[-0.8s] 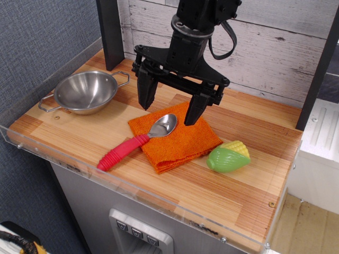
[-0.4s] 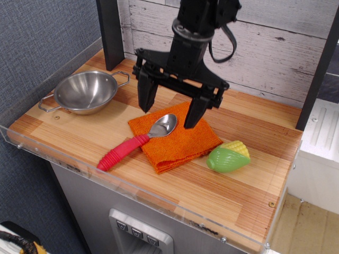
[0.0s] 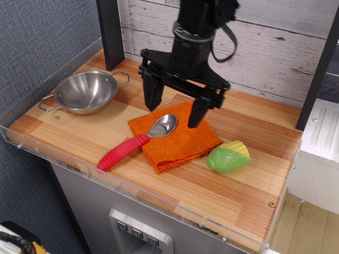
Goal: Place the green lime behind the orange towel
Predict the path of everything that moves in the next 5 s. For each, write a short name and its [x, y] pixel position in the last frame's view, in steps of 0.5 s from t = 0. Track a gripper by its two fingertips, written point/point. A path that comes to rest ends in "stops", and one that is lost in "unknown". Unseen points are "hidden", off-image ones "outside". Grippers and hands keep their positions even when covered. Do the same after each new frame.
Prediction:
green and yellow toy corn: [229, 157] [229, 157] [229, 157] [231, 159] [233, 160] [232, 161] [228, 145] [233, 128] [229, 108] [210, 88] [183, 79]
black robot gripper: [151, 110]/[192, 127] [177, 110]/[209, 135] [200, 118]/[227, 149] [209, 143]/[233, 173] [210, 160]/[233, 189] [210, 163]/[232, 188] [206, 147]/[228, 174] [210, 131]/[234, 157] [204, 111]/[231, 136] [186, 92]/[213, 114] [162, 85]/[188, 103]

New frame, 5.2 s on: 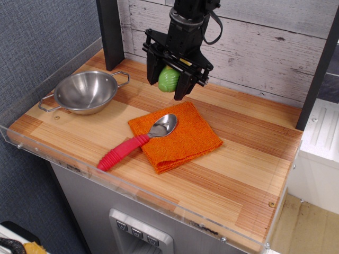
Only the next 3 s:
green and yellow toy corn: [173, 77] [163, 77] [165, 85] [167, 92] [170, 93] stops
black robot gripper: [152, 84]/[178, 99] [145, 84]/[169, 98] [146, 91]/[170, 105] [147, 96]/[172, 110] [147, 89]/[175, 105] [139, 46]/[170, 66] [141, 24]/[173, 51]

